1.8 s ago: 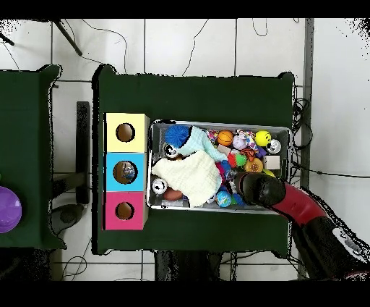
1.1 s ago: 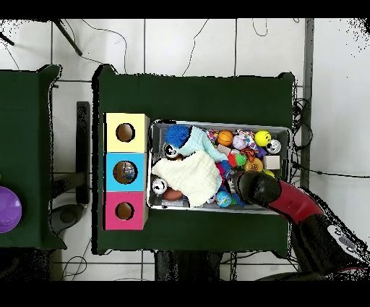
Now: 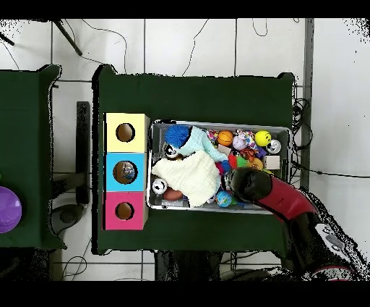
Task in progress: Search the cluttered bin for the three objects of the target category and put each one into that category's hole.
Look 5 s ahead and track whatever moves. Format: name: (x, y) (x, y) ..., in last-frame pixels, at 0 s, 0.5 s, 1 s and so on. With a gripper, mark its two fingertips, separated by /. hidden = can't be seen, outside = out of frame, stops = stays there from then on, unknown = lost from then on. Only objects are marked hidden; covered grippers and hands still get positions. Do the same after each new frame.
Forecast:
gripper: (228, 181)/(236, 179) (227, 174)/(234, 174) (229, 175)/(235, 175) (221, 176)/(227, 176) (204, 176)/(204, 176) (197, 178)/(197, 178) (220, 168)/(220, 168) (218, 171)/(218, 171) (215, 168)/(215, 168) (218, 169)/(218, 169) (225, 170)/(225, 170)

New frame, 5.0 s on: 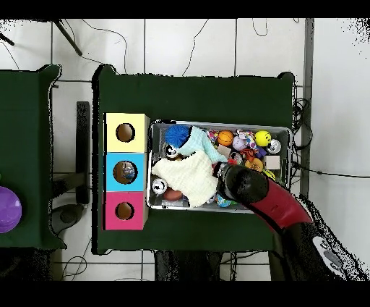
gripper: (226, 170)/(226, 170) (226, 171)/(227, 171) (223, 170)/(233, 174) (227, 171)/(237, 176) (226, 179)/(236, 183) (218, 181)/(228, 185) (214, 181)/(224, 184) (227, 179)/(238, 182) (243, 188)/(252, 192) (238, 190)/(248, 194) (239, 187)/(248, 191)

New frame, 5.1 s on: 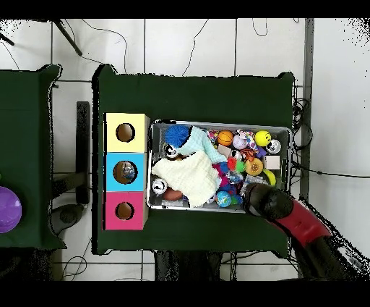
red and green spiky ball: (236, 165) (236, 166) (236, 164) (235, 164) (235, 163) (233, 162) (232, 159) (232, 158) (234, 163) stops
clear plastic bottle: (234, 177) (234, 178) (234, 176) (233, 175) (232, 174) (230, 173) (230, 170) (231, 170) (235, 176) stops
blue spiky ball: (238, 197) (238, 196) (238, 195) (239, 195) (239, 194) (240, 193) (242, 192) stops
gripper: (240, 187)/(249, 191) (239, 187)/(249, 191) (239, 180)/(249, 184) (242, 183)/(252, 187) (242, 180)/(251, 184) (241, 178)/(251, 181) (242, 173)/(252, 177) (242, 159)/(253, 163) (234, 152)/(245, 156) (233, 153)/(243, 157) (232, 161)/(242, 165)

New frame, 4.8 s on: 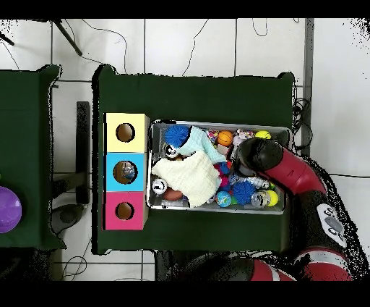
gripper: (233, 157)/(243, 161) (231, 162)/(241, 167) (233, 163)/(243, 168) (235, 164)/(245, 168) (233, 163)/(243, 167) (229, 166)/(239, 170) (230, 166)/(239, 170) (234, 163)/(244, 168) (235, 162)/(245, 166) (230, 162)/(240, 166) (233, 159)/(243, 163)

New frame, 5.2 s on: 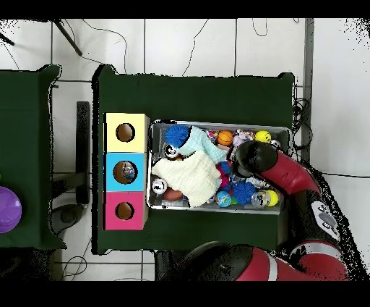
gripper: (234, 157)/(244, 161) (234, 155)/(244, 158) (233, 158)/(243, 162) (231, 166)/(241, 171) (232, 164)/(242, 169) (230, 165)/(240, 169) (228, 165)/(238, 170) (229, 166)/(239, 170) (226, 163)/(236, 168) (221, 165)/(231, 170) (231, 166)/(241, 171)

